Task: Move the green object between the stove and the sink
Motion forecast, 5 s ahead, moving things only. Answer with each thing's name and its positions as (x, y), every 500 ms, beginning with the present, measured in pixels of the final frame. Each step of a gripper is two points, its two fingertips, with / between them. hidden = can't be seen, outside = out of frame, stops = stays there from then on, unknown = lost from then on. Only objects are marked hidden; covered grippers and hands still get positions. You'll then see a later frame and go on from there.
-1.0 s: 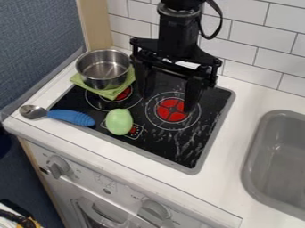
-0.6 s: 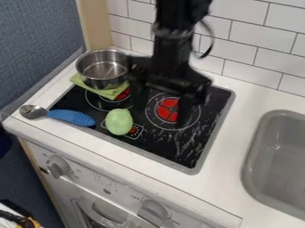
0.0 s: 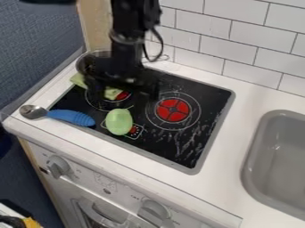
light green ball: (119, 122) (119, 122) (118, 122) (118, 121) (119, 121) (181, 108) (224, 102) (234, 107) (230, 108) (232, 106) (244, 115)
black robot gripper: (97, 104)/(139, 117) (91, 113)/(130, 124) (96, 120)/(132, 128) (99, 124)/(133, 130) (102, 126)/(134, 131) (163, 112)/(197, 119) (206, 107)/(240, 114) (216, 114)/(249, 119) (211, 115)/(246, 121) (207, 99)/(247, 102) (202, 89)/(242, 92)

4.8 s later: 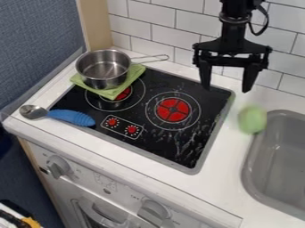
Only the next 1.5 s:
light green ball: (252, 119) (235, 111) stops
black robot gripper: (206, 89)/(245, 92) (193, 88)/(232, 92) (165, 87)/(203, 93) (138, 85)/(174, 93)

